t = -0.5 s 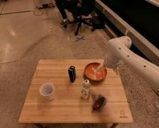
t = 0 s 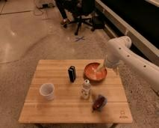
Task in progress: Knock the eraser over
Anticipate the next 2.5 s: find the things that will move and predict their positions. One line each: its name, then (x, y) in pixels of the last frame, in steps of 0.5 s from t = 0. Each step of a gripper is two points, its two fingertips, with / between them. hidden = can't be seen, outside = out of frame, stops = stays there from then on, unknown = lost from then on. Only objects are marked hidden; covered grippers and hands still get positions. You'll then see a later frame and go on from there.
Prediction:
robot's right gripper: (112, 74)/(96, 71) (112, 74)/(96, 71) (112, 74)/(96, 71) (112, 74)/(96, 71) (109, 73)/(92, 71) (99, 72)/(82, 72)

